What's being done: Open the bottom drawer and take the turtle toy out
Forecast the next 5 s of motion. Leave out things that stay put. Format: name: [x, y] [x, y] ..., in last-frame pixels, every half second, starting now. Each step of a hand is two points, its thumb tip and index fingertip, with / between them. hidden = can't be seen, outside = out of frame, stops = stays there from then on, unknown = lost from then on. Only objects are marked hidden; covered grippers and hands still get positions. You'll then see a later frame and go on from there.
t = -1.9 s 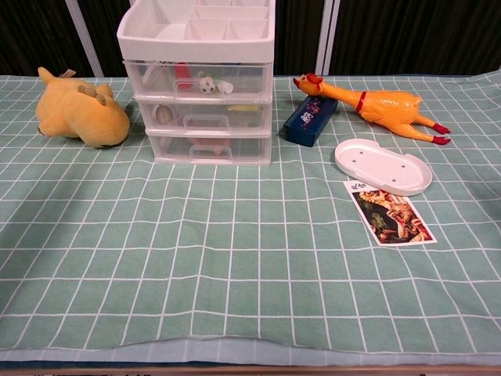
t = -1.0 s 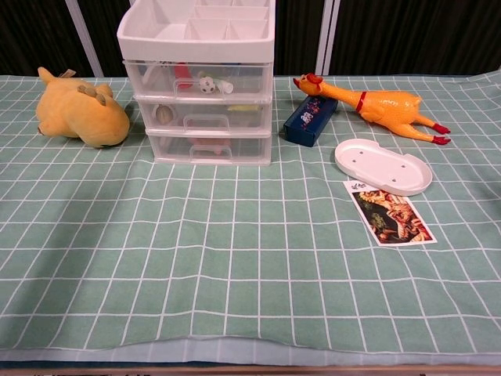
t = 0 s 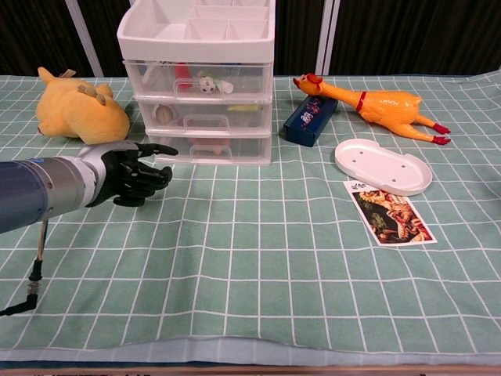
white plastic drawer cabinet: [204, 78] [204, 78] [204, 78] [204, 78] [209, 77] [213, 78] stops
clear bottom drawer: [211, 141] [211, 141] [211, 141] [211, 141] [216, 140] [220, 142] [221, 147] [221, 149] [221, 149] [220, 150] [219, 160]
pink and brown turtle toy: [209, 141] [209, 141] [209, 141] [209, 141] [214, 141] [217, 143] [218, 146] [218, 148] [218, 148] [218, 149] [216, 160]
black five-fingered robot hand: [177, 152]/[168, 168] [199, 152]/[195, 167] [216, 155]/[213, 167] [227, 156]/[226, 165] [235, 155]/[233, 164] [240, 162]/[236, 170] [240, 169]/[234, 177] [238, 167]/[228, 177] [231, 151]/[217, 162] [216, 149]/[202, 160] [207, 171]/[193, 170]

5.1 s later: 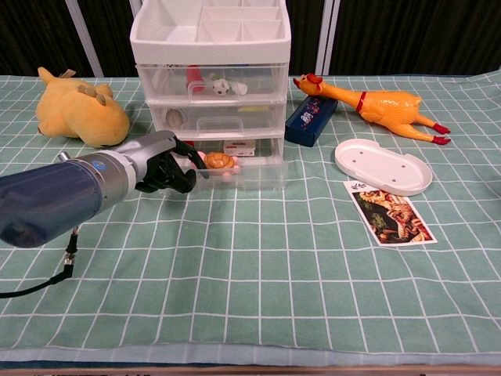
white plastic drawer cabinet: [215, 80] [211, 82] [207, 85] stops
clear bottom drawer: [219, 163] [209, 186] [200, 193] stops
pink and brown turtle toy: [216, 163] [204, 185] [199, 193] [199, 193] [199, 193] [199, 193] [197, 193] [196, 193] [196, 182] [179, 159] [125, 192]
black five-fingered robot hand: [207, 176]/[192, 172] [189, 199]/[174, 190] [186, 191]/[176, 209] [189, 157]/[176, 175] [186, 179]/[179, 189] [187, 179]/[181, 190] [182, 182]/[178, 190] [180, 185]/[178, 191] [180, 170]/[178, 176] [161, 143]/[158, 150] [111, 170]/[104, 181]

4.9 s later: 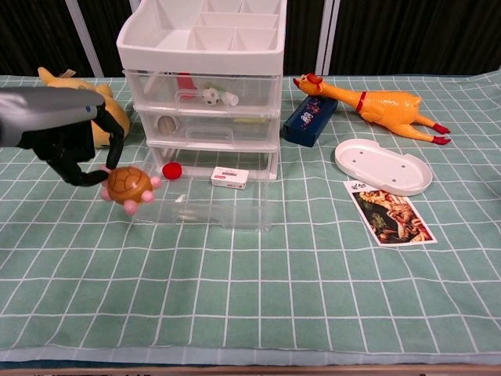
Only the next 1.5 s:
pink and brown turtle toy: [128, 186] [112, 219] [103, 239] [103, 239]
black five-fingered robot hand: [110, 168]/[106, 175] [113, 179]/[98, 203] [114, 186]/[94, 220] outside

